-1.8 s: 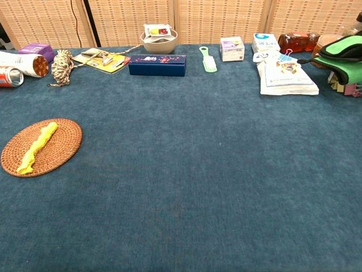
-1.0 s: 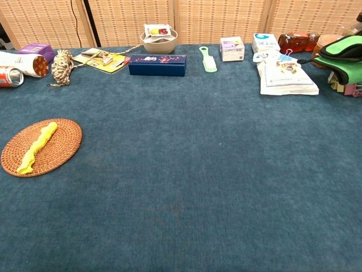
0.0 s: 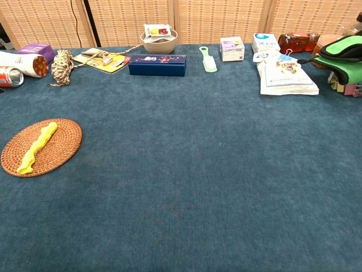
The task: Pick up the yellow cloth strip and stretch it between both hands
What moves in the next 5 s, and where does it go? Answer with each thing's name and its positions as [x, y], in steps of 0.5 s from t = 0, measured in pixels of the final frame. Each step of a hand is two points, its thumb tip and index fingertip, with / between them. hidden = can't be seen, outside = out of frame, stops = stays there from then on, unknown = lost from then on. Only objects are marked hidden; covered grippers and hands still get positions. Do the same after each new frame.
yellow stretchy strip: [37, 147] [37, 147] [37, 147] [37, 147] [36, 147] [34, 142] [22, 130] [9, 125] [25, 124] [44, 133] [48, 135]
left robot hand: outside outside [12, 160]/[40, 145] [19, 162]/[44, 148] [24, 162]/[38, 153] [25, 156]/[34, 149] [15, 141]/[22, 134] [6, 133]/[12, 126] [25, 133]/[30, 124] [41, 141]/[50, 130] [44, 139]/[65, 115]

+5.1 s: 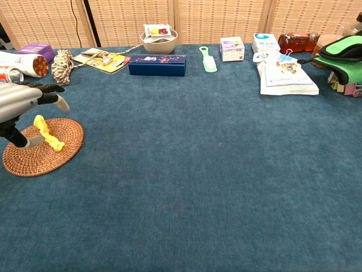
yellow stretchy strip: [48, 135] [48, 135] [48, 135] [48, 135] [48, 135] [47, 134] [46, 134] [47, 134] [52, 117] [59, 89] [75, 67]
left robot hand: [44, 138]/[67, 110] [28, 129]/[53, 112] [23, 127]/[46, 114] [29, 125]/[47, 115] [32, 127]/[46, 119] [33, 126]/[42, 121] [31, 128]/[37, 121] [31, 126]/[39, 121] [34, 110]/[42, 105] [41, 77]/[50, 71] [59, 45]/[69, 40]

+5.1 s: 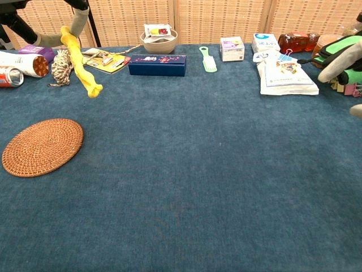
yellow stretchy strip: [79, 63] [107, 60] [134, 58] [152, 62] [160, 70] [165, 74] [166, 77] [164, 81] [165, 83] [165, 83] [165, 78]
left robot hand: [63, 39]/[73, 35] [93, 32]/[103, 28] [119, 27]/[130, 23] [139, 31]/[149, 26] [148, 38]/[158, 34] [153, 43]/[163, 39] [154, 47]/[165, 43] [151, 50]/[162, 46] [151, 51]/[161, 47] [147, 49]/[156, 44] [139, 40]/[145, 35]
right robot hand: [351, 110]/[321, 79] [286, 116]/[265, 101] [238, 117]/[221, 110] [202, 117]/[190, 112] [187, 115]/[178, 113] [177, 113]/[171, 112] [175, 114]/[169, 118] [176, 115]/[170, 121] [178, 118]/[171, 125] [181, 120]/[173, 128] [190, 119]/[180, 127]

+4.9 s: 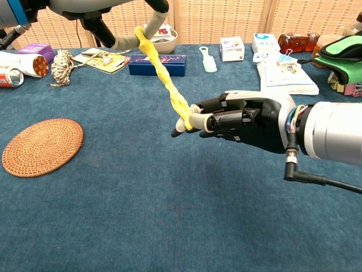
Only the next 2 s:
yellow stretchy strip: [165, 79] [165, 75] [158, 69] [153, 61] [150, 57]
left robot hand: [140, 41]/[147, 36] [135, 36]/[141, 31] [119, 22]/[126, 18] [100, 5]/[106, 1] [89, 0]/[96, 0]
right robot hand: [189, 119]/[179, 128] [195, 118]/[185, 126] [200, 117]/[190, 126] [209, 113]/[199, 121] [214, 112]/[204, 120]

